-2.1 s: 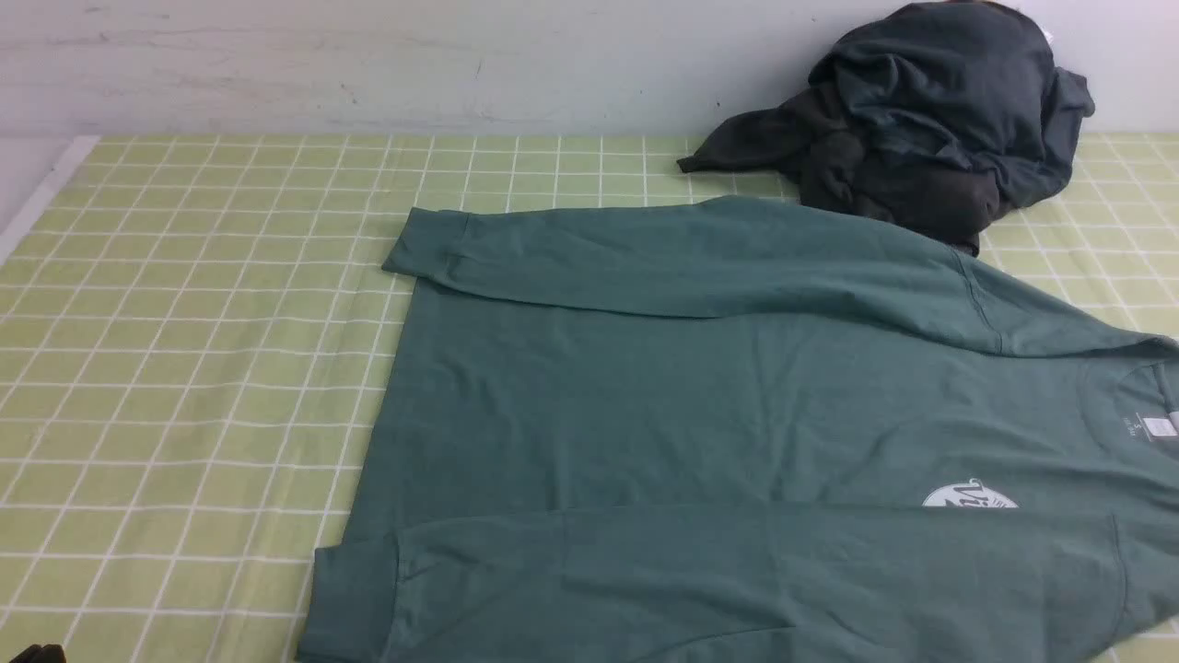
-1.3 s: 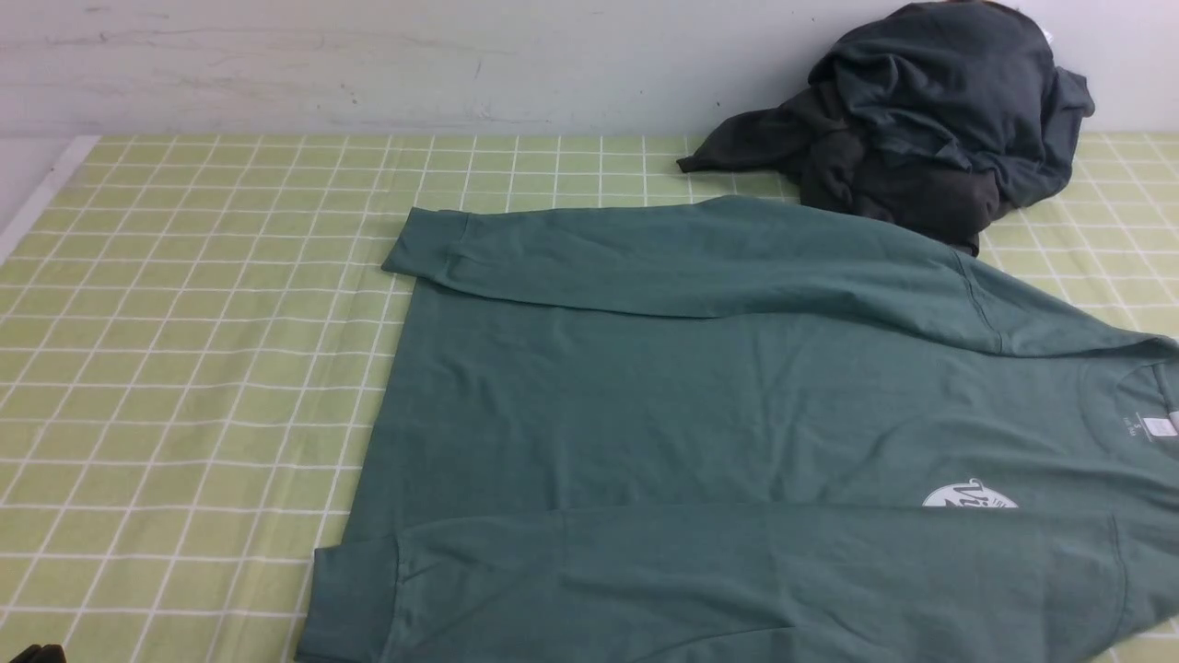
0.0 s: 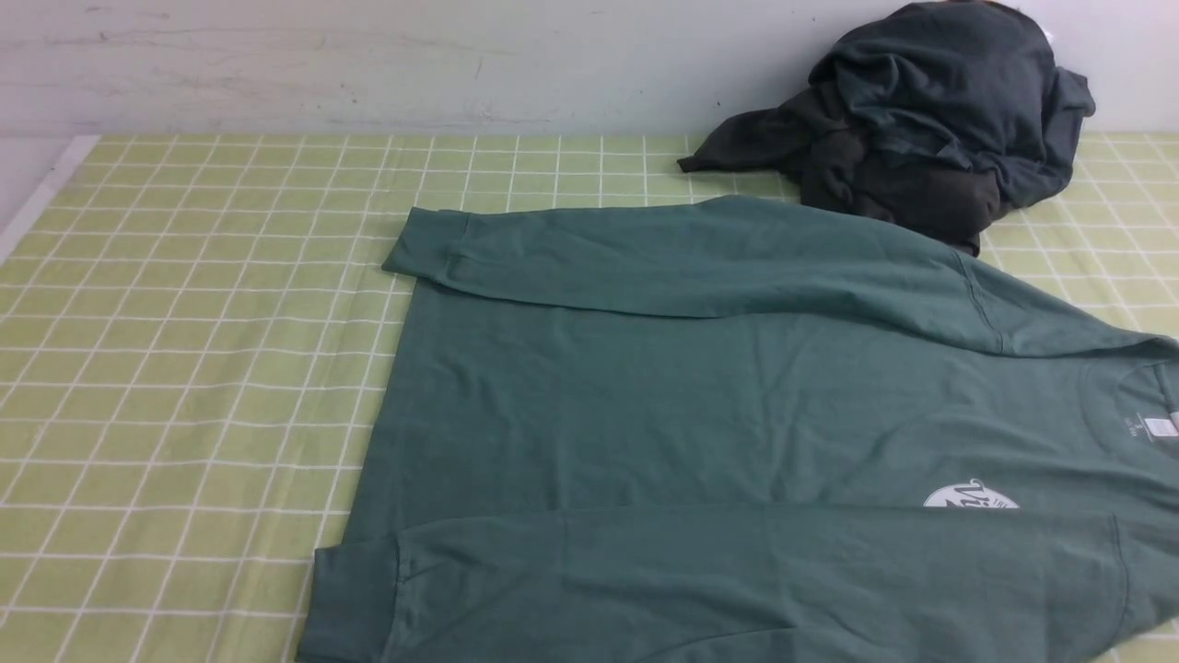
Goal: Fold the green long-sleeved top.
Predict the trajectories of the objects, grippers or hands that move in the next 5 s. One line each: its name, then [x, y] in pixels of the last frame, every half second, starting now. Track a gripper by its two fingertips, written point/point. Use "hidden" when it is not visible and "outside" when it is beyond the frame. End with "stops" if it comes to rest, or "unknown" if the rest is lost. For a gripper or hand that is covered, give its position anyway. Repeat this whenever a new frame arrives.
robot's left gripper: outside outside [80, 405]/[80, 405] [274, 621]/[306, 622] [318, 560]/[345, 561] [323, 529]/[326, 529] [316, 578]/[355, 580] [333, 514]/[336, 514] [381, 321]/[383, 321] [361, 261]/[392, 264] [393, 254]/[416, 254]
robot's right gripper: outside outside outside [973, 607]/[973, 607] [948, 606]/[948, 606] stops

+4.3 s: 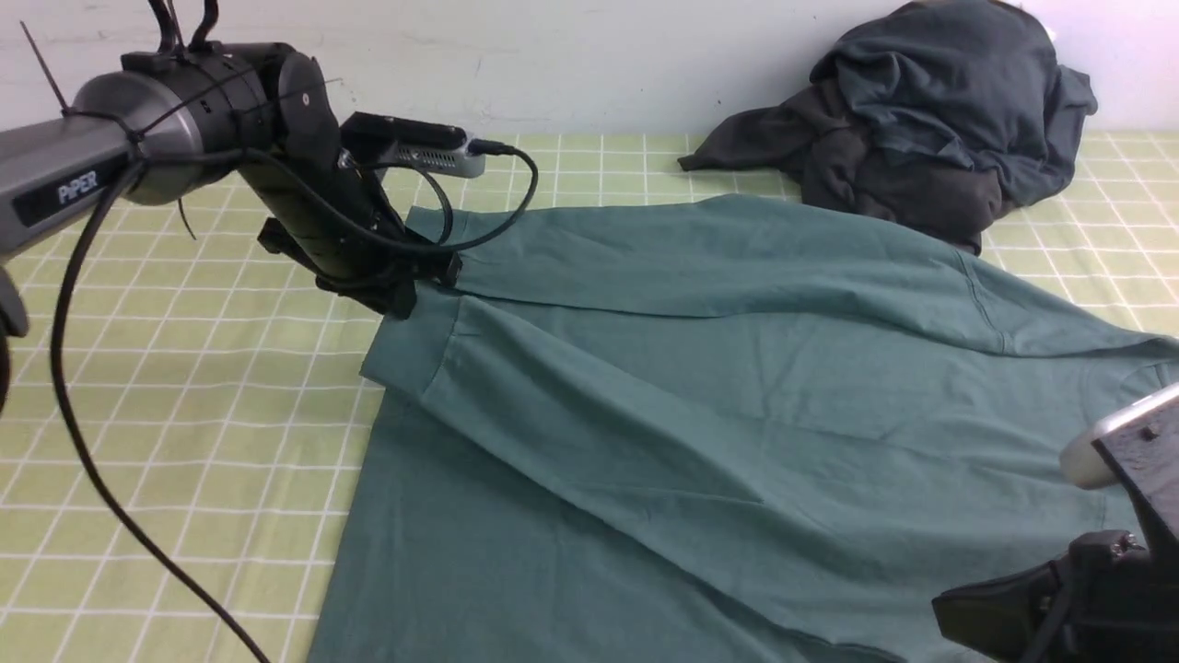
green long-sleeved top: [752, 446] [752, 447] [752, 449] [750, 453] [748, 457] [748, 457] [748, 455] [748, 449] [745, 449] [736, 417] [724, 346]
robot's left gripper: [395, 307]/[406, 310] [374, 251]/[412, 252] [400, 240]/[402, 240] [343, 316]/[345, 316] [350, 468]/[385, 485] outside [356, 656]/[356, 658] [347, 595]/[348, 597] [345, 615]/[345, 616] [355, 615]/[356, 616] [384, 229]/[385, 229]
robot's right gripper: [946, 614]/[946, 614] [948, 609]/[948, 609] [948, 607]/[948, 607] [988, 578]/[988, 578] [989, 610]/[989, 610] [976, 607]/[976, 607] [972, 610]/[972, 610] [1092, 642]/[1092, 588] [1087, 616]/[1075, 584] [1123, 558]/[1123, 557] [1072, 336]/[1072, 335]

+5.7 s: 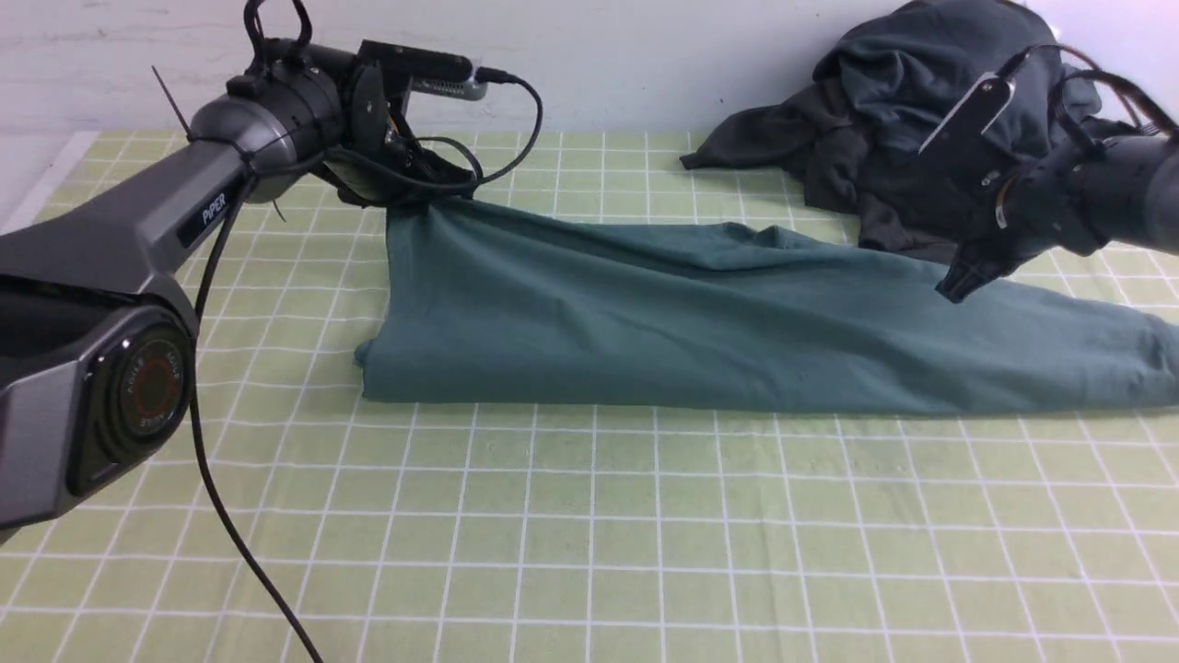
green long-sleeved top: [737, 322] [737, 324] [737, 324] [737, 324] [737, 324] [765, 320] [768, 308] [701, 309] [685, 330] stops
robot's left gripper: [401, 192]/[425, 197] [365, 126]/[405, 137] [424, 80]/[428, 81] [294, 104]/[299, 106] [252, 222]/[256, 224] [26, 392]/[33, 396] [45, 497]/[52, 499] [58, 492]/[64, 493] [61, 491]/[67, 493] [64, 482]/[70, 484] [64, 482]/[70, 484]
robot's right gripper: [974, 246]/[985, 234] [907, 270]/[910, 268] [789, 237]/[794, 236] [1100, 203]/[1159, 204] [1161, 366]/outside outside [1169, 39]/[1176, 40] [552, 245]/[564, 243] [532, 246]/[562, 243] [476, 240]/[476, 240] outside

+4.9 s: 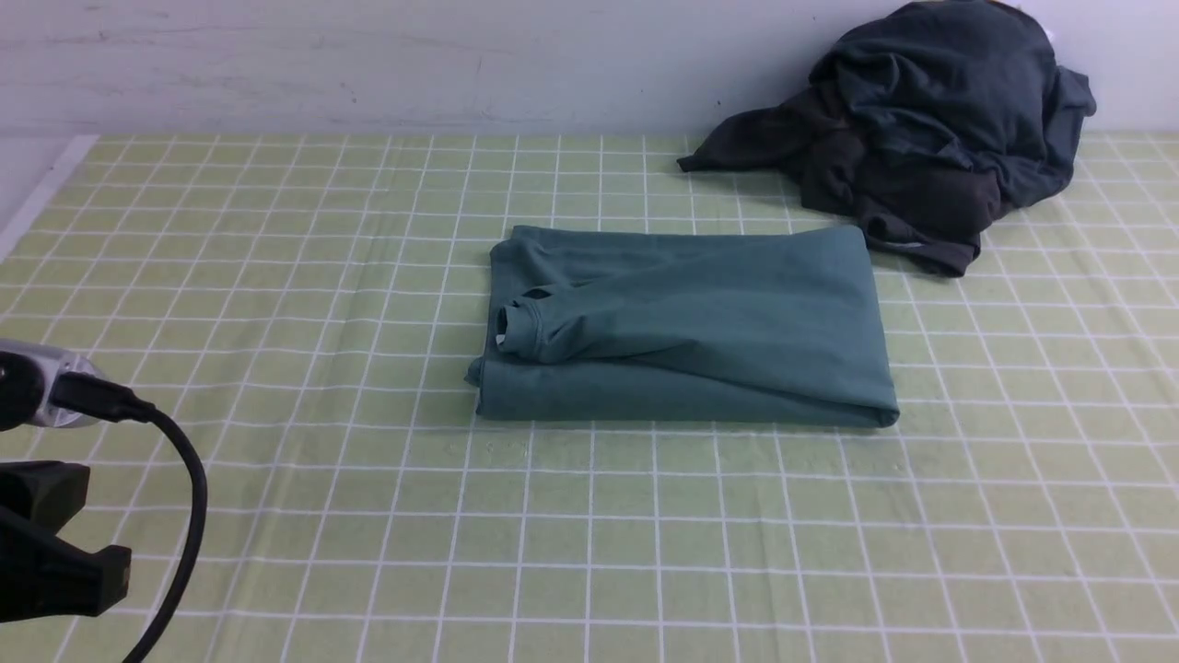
robot's left gripper: [64, 482]/[70, 484] [64, 482]/[70, 484] [64, 483]/[70, 485] [63, 486]/[69, 487] [63, 486]/[69, 487] [63, 486]/[69, 487] [63, 486]/[69, 487] [58, 511]/[64, 512] outside [21, 661]/[28, 661] outside

